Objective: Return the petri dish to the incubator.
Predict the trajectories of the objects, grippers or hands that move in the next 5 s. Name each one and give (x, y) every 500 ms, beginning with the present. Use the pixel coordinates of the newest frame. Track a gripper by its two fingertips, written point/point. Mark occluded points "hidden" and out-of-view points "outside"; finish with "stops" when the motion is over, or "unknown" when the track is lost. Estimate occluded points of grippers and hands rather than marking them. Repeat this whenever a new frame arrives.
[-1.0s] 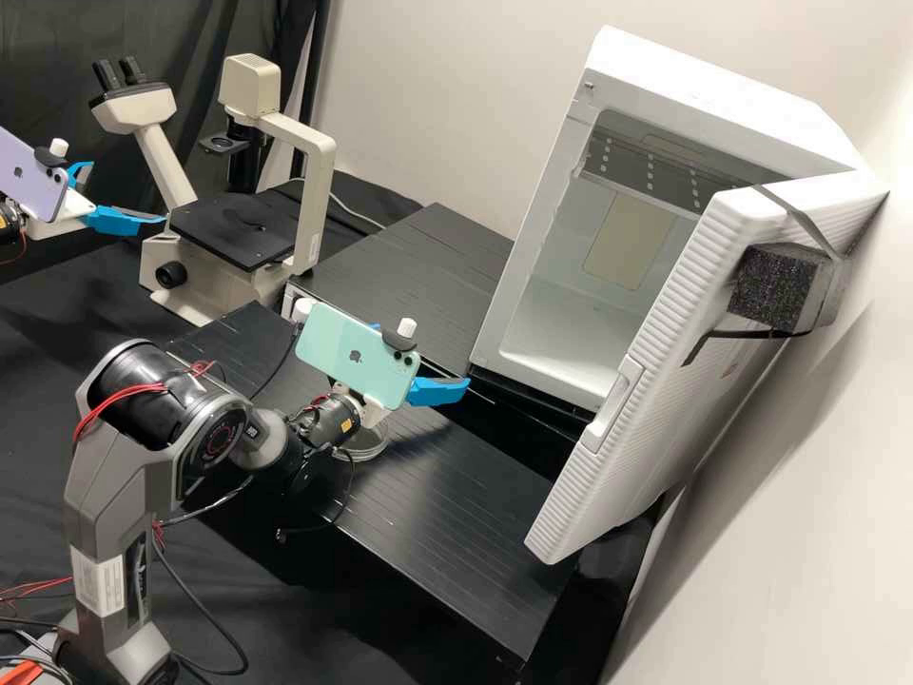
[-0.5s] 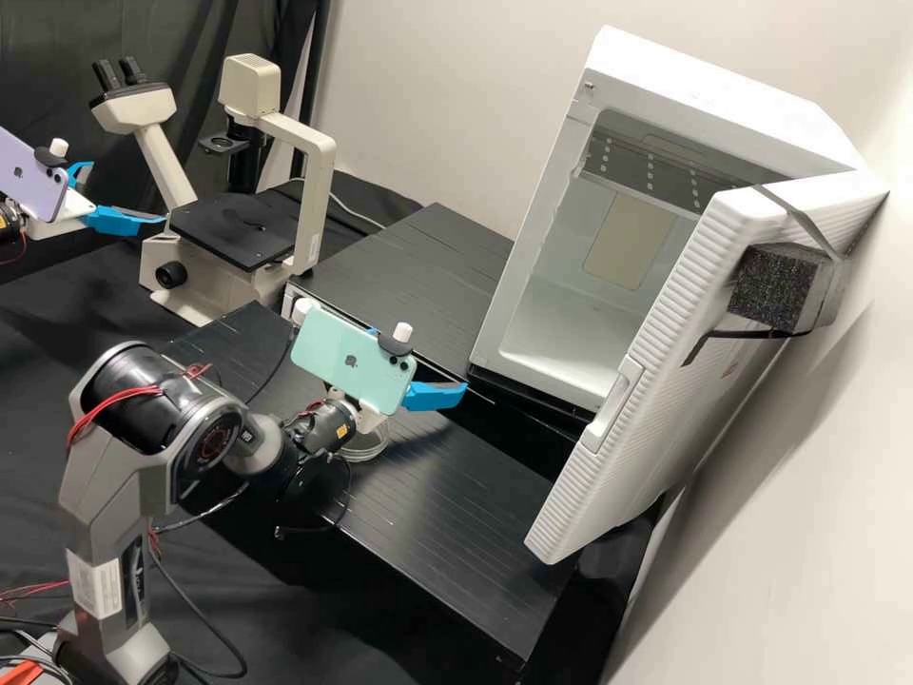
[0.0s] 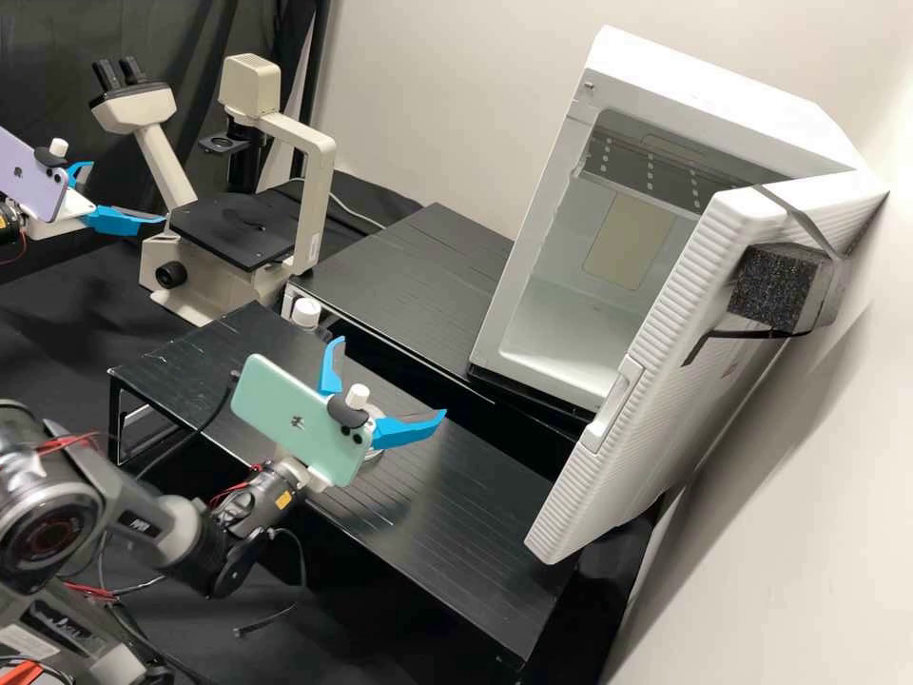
clear petri dish: (352, 430) (352, 430) (352, 430) (352, 430) (352, 430) (352, 430) (358, 430) (361, 430) (385, 441) (473, 441) (560, 405)
robot's right gripper: (437, 416)/(342, 347) (401, 448)/(293, 400) (394, 473)/(289, 421) (394, 464)/(292, 409) (403, 461)/(302, 410) (395, 455)/(318, 415) (395, 455)/(318, 415) (399, 458)/(322, 416) (411, 455)/(333, 412) (515, 492)/(453, 423) (613, 416)/(548, 349)

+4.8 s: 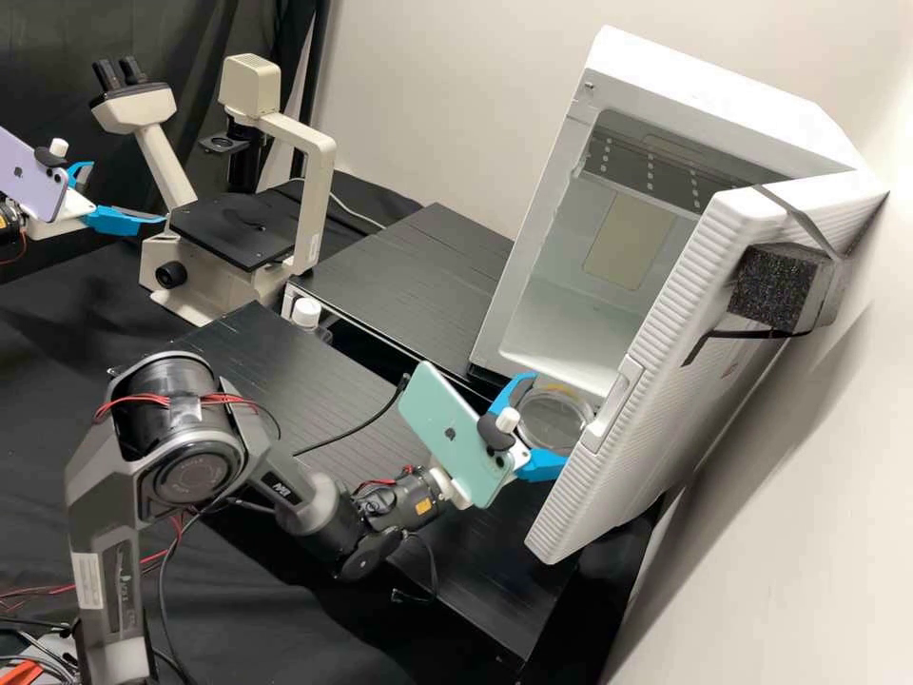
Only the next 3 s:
clear petri dish: (551, 418) (574, 385) (592, 358) (589, 355) (587, 352) (593, 355) (593, 355)
robot's right gripper: (592, 452)/(529, 382) (622, 391)/(558, 330) (636, 384)/(575, 327) (611, 372)/(552, 322) (624, 371)/(564, 324) (637, 391)/(563, 327) (636, 393)/(562, 329)

